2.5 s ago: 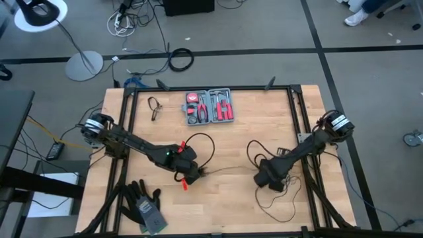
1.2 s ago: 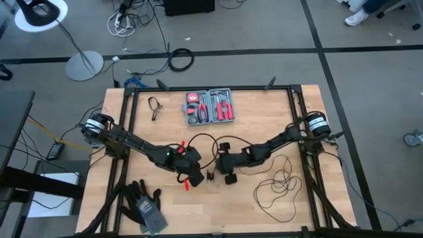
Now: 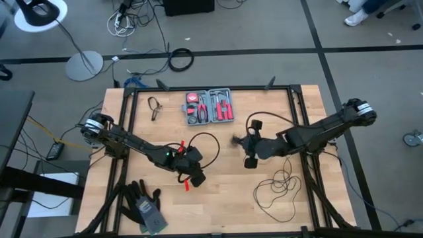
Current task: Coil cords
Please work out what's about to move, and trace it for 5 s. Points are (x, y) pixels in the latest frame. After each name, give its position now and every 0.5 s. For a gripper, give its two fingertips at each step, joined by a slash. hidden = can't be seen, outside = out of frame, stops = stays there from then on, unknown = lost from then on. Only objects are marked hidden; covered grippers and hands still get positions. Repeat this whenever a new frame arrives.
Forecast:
round black corded device: (235, 141) (230, 150) (224, 159) (220, 161) (218, 158) (216, 155) (217, 154) (207, 151) hidden hidden (200, 151)
robot's left gripper: (198, 163)/(203, 170) (199, 163)/(204, 170) (203, 163)/(208, 170) (204, 163)/(209, 170) (203, 156)/(208, 163) (207, 154)/(213, 160) (210, 147)/(216, 152) (213, 144)/(213, 144) (192, 139)/(192, 139) (193, 145)/(195, 148) (205, 149)/(208, 156)
robot's right gripper: (237, 141)/(237, 141) (227, 150)/(227, 150) (232, 164)/(232, 162) (215, 169)/(216, 167) (220, 167)/(220, 167) (234, 160)/(234, 160) (235, 166)/(235, 166) stops

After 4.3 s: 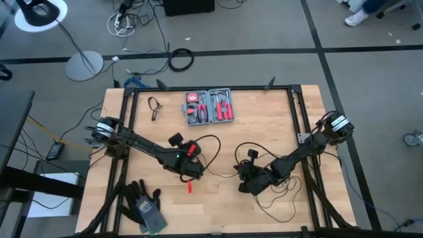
robot's left gripper: (192, 144)/(192, 145) (195, 145)/(198, 151) (205, 148)/(208, 154) (190, 141)/(194, 147) (197, 169)/(199, 177) (198, 175)/(197, 182) (181, 147)/(181, 154) (171, 136)/(171, 143) (166, 139)/(165, 146) stops
robot's right gripper: (234, 167)/(234, 166) (234, 167)/(234, 166) (234, 167)/(234, 166) (234, 167)/(234, 166) (236, 178)/(236, 177) (244, 174)/(244, 174) (253, 151)/(253, 151) (254, 139)/(254, 139) (253, 143)/(253, 142) stops

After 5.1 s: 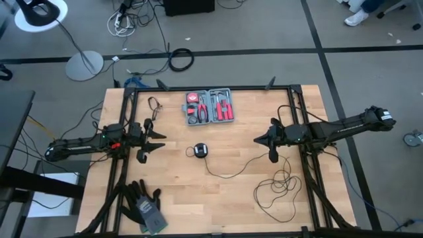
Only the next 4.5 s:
robot's right gripper: (253, 141)/(253, 141) (257, 143)/(257, 143) (263, 139)/(263, 139) (261, 143)/(261, 142) (259, 146)/(259, 146) stops

